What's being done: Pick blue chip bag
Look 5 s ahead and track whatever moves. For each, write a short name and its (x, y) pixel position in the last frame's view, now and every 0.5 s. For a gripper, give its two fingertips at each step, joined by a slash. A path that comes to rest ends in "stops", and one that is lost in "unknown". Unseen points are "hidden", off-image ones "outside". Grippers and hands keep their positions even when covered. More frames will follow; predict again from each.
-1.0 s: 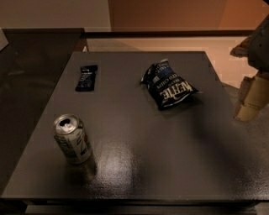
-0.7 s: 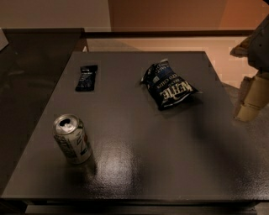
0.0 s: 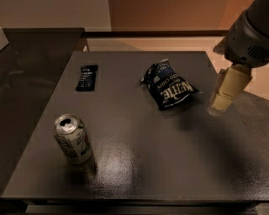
blue chip bag: (168, 85) (168, 85) (168, 85) (168, 85) (168, 85) (168, 84) (168, 81) (169, 78) (169, 73) (175, 55) (180, 38)
robot gripper: (214, 113)/(214, 50) (194, 107)/(202, 52) (174, 101)/(190, 53) (166, 98)/(183, 56) (163, 96)/(181, 60) (163, 94)/(180, 64) (166, 90)/(177, 70) (168, 87)/(175, 76) (171, 80)/(176, 73) (178, 63)/(182, 56) (185, 45)/(188, 39)

